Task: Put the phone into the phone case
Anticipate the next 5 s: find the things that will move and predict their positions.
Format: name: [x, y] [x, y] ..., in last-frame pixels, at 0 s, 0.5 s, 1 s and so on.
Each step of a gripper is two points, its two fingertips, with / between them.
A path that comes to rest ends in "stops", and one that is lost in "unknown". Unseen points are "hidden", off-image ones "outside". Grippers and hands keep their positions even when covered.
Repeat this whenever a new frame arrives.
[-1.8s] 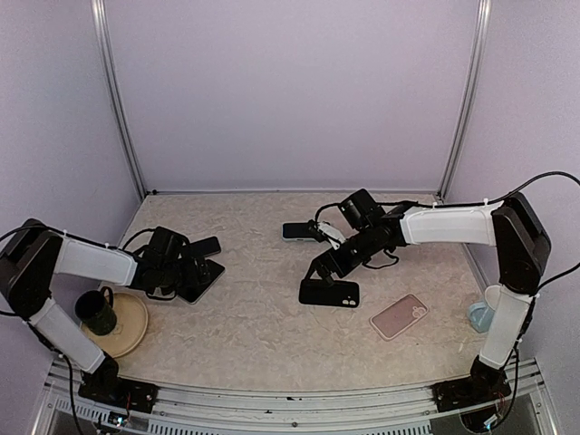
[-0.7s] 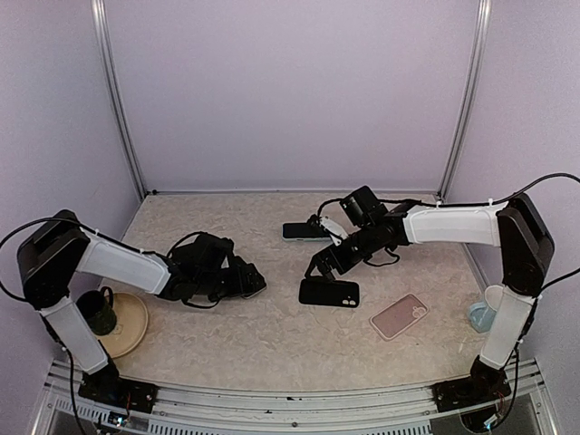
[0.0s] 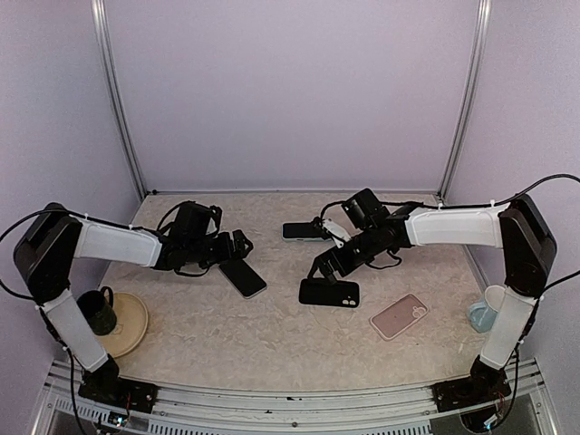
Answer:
black smartphone with silver edge: [242, 277] [242, 277] [242, 277] [248, 284] [254, 288] stops
robot's left gripper: [223, 255]/[251, 246] [224, 256]/[252, 251] [224, 259]/[252, 255] [223, 276]/[250, 270] [223, 293]/[251, 288] [225, 261]/[256, 267] [246, 246]/[266, 275] [255, 278]/[257, 309] [261, 278]/[259, 309] [264, 274]/[262, 305] [267, 277]/[265, 304]

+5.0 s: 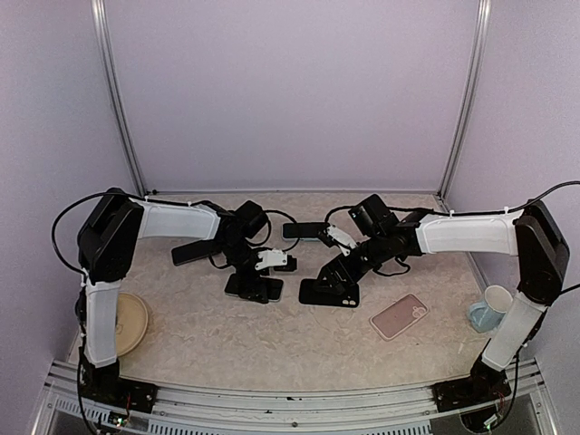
black smartphone with silver edge: [254, 288] [253, 288] [252, 284] [252, 284] [252, 284] [252, 284] [252, 284] [253, 282] [257, 281] [266, 281] [275, 283]
robot's left gripper: [267, 277]/[265, 304] [266, 280]/[266, 303] [267, 280]/[269, 295] [262, 272]/[268, 298] [259, 265]/[263, 291] [259, 271]/[262, 298] [261, 273]/[264, 296] [261, 273]/[264, 294] [263, 271]/[268, 292] [272, 269]/[279, 291] [289, 270]/[298, 294]
robot's right gripper: [315, 288]/[336, 271] [315, 288]/[336, 270] [315, 287]/[337, 270] [316, 286]/[337, 270] [316, 286]/[337, 270] [316, 286]/[337, 270] [316, 286]/[338, 270] [316, 286]/[338, 270] [316, 282]/[339, 271] [311, 277]/[334, 270] [305, 275]/[325, 273]

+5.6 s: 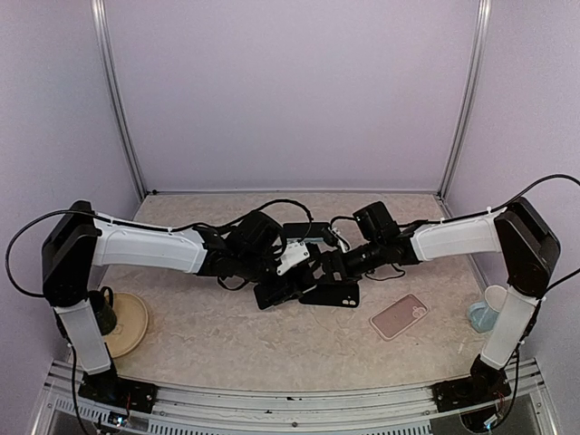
black smartphone with silver edge: [285, 286] [288, 285] [293, 288] [292, 289] [292, 290] [293, 291] [302, 281] [311, 271] [319, 264] [323, 261] [322, 254]
robot's left gripper: [290, 270]/[300, 295] [293, 267]/[303, 293] [298, 271]/[308, 297] [296, 271]/[306, 298] [296, 269]/[307, 298] [292, 256]/[309, 293] [279, 233]/[305, 268] [261, 214]/[297, 239] [250, 209]/[290, 224] [259, 213]/[297, 229] [269, 228]/[300, 241]
robot's right gripper: [305, 278]/[322, 280] [305, 270]/[317, 275] [304, 277]/[312, 282] [303, 279]/[306, 281] [303, 280]/[304, 281] [304, 281]/[305, 282] [318, 265]/[319, 265] [327, 257]/[328, 258] [334, 255]/[335, 255] [336, 253]/[338, 253] [338, 245]/[339, 245]

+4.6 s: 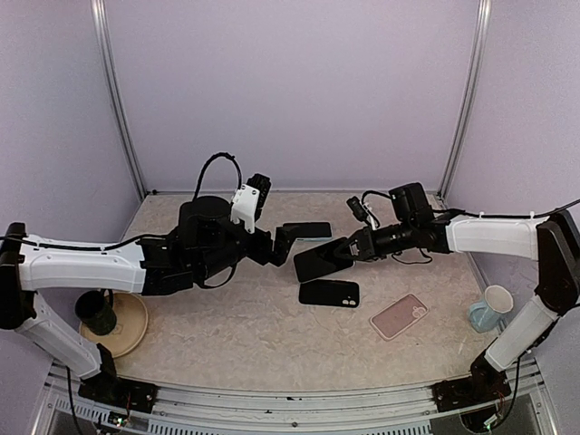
black smartphone with silver edge: [324, 260] [322, 254] [320, 248] [318, 245] [316, 249] [314, 253] [311, 255] [308, 258] [308, 273] [307, 274] [303, 274]
robot's left gripper: [261, 213]/[298, 230] [269, 230]/[297, 242] [285, 248]/[303, 253] [302, 260]/[314, 263] [307, 260]/[314, 263] [310, 263]/[312, 263] [311, 267]/[312, 267] [304, 266]/[305, 266] [303, 283]/[305, 283] [302, 276]/[304, 277] [300, 283]/[302, 283]
robot's right gripper: [337, 253]/[338, 253] [338, 243]/[339, 243] [338, 241]/[339, 240] [336, 239]/[336, 239] [333, 247]/[333, 246] [333, 247]/[333, 247] [333, 248]/[332, 246] [331, 249]/[339, 244] [337, 252]/[352, 251] [345, 266]/[367, 270] [344, 281]/[367, 287]

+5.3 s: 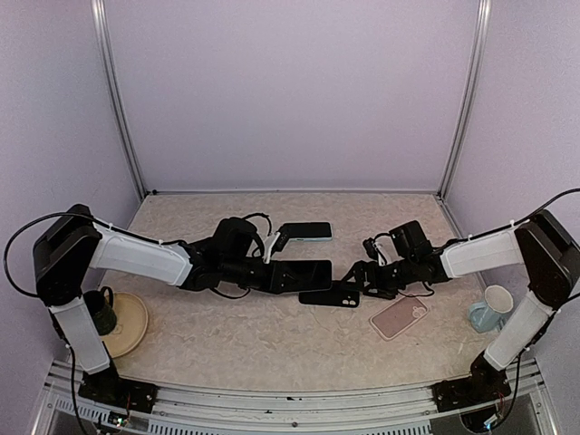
black smartphone with silver edge: [302, 276] [299, 274] [304, 276] [311, 280] [319, 284] [322, 289] [323, 290] stops
robot's left gripper: [299, 282]/[301, 283] [293, 280]/[295, 280] [298, 286]/[300, 285] [308, 291]/[310, 290] [316, 292]/[318, 291] [318, 297]/[320, 296] [320, 298]/[322, 296] [319, 296]/[320, 294] [320, 299]/[321, 297] [321, 302]/[322, 299] [323, 302]/[324, 300]
robot's right gripper: [341, 284]/[364, 291] [334, 281]/[356, 288] [332, 280]/[353, 288] [332, 279]/[353, 288] [332, 279]/[353, 288] [332, 280]/[353, 288] [330, 281]/[352, 289] [329, 282]/[351, 289] [328, 284]/[351, 290] stops

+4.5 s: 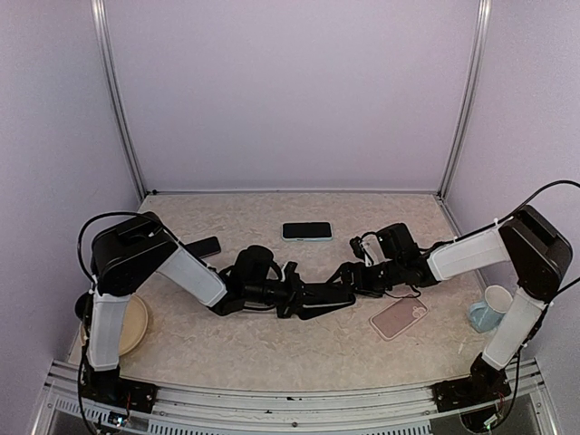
black smartphone with silver edge: [321, 295] [322, 295] [321, 295] [320, 295] [321, 295] [323, 295] [328, 292] [330, 288] stops
black phone case: [324, 300] [324, 299] [324, 300] [322, 300] [322, 301] [323, 301] [328, 298] [331, 293] [331, 289] stops
robot's left gripper: [321, 302]/[323, 299] [323, 302]/[324, 300] [322, 302]/[323, 301] [320, 302]/[321, 301] [320, 306]/[322, 304] [321, 304]/[322, 303] [323, 301]/[325, 299] [326, 296]/[327, 295] [327, 292]/[328, 291] stops
robot's right gripper: [326, 285]/[350, 291] [325, 286]/[349, 290] [325, 286]/[349, 290] [327, 288]/[349, 293] [330, 288]/[351, 293] [333, 286]/[353, 292] [333, 291]/[343, 296] [337, 288]/[341, 293] [337, 286]/[339, 289] stops

